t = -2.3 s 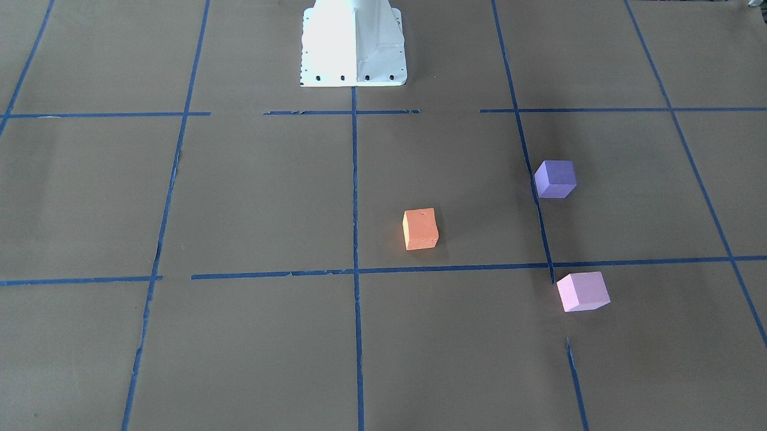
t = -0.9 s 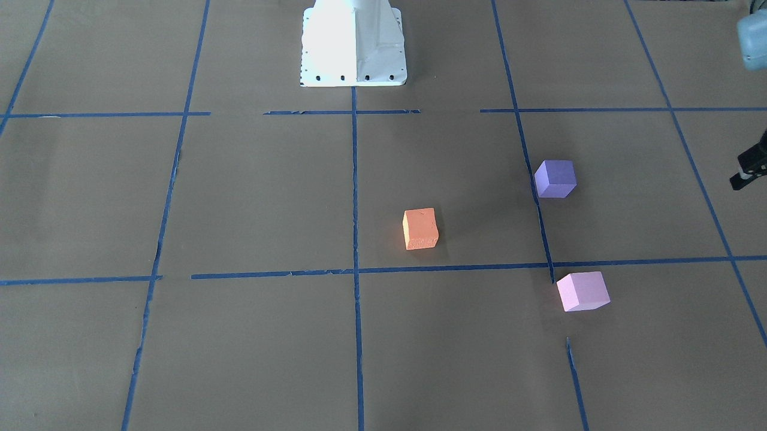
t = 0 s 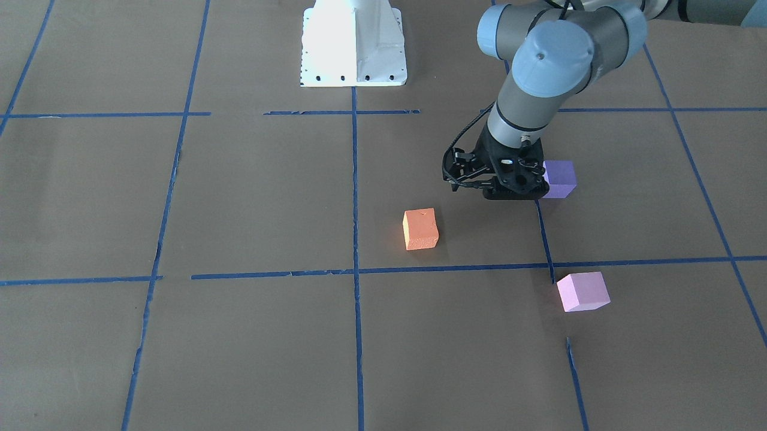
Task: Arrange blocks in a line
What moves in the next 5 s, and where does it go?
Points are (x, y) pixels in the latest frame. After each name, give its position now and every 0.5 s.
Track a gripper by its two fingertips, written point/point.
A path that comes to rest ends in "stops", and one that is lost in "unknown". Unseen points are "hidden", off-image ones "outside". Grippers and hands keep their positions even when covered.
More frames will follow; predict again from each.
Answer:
orange block: (421, 229) (421, 229) (421, 229) (421, 229) (423, 228) (425, 228) (446, 222) (496, 208) (545, 213) (561, 218) (563, 221)
robot's left gripper: (498, 188)/(451, 187) (453, 202)/(408, 202) (447, 220)/(404, 220) (441, 225)/(398, 226) (436, 231)/(394, 233) (431, 233)/(405, 235) (459, 203)/(433, 204) (533, 211)/(506, 212) (566, 223)/(542, 223) (572, 223)/(549, 224) (573, 226)/(551, 227)

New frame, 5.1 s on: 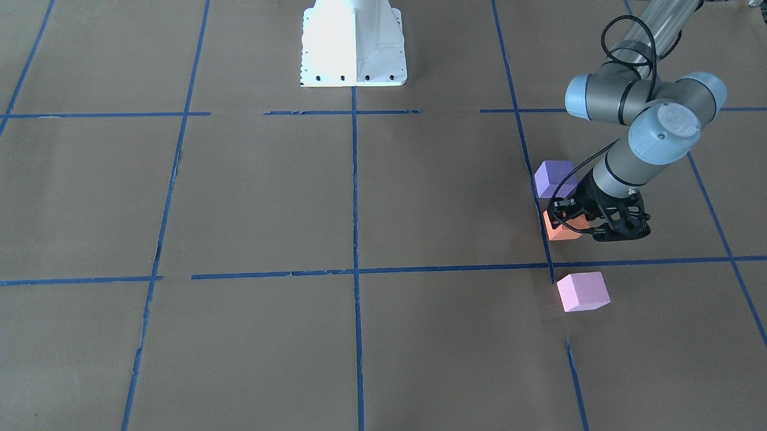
robot's left gripper: (573, 226)/(551, 227) (574, 226)/(552, 227) (576, 226)/(553, 227) (587, 225)/(548, 227) (593, 228)/(552, 230) (643, 220)/(593, 222) outside/(732, 213) outside outside outside outside

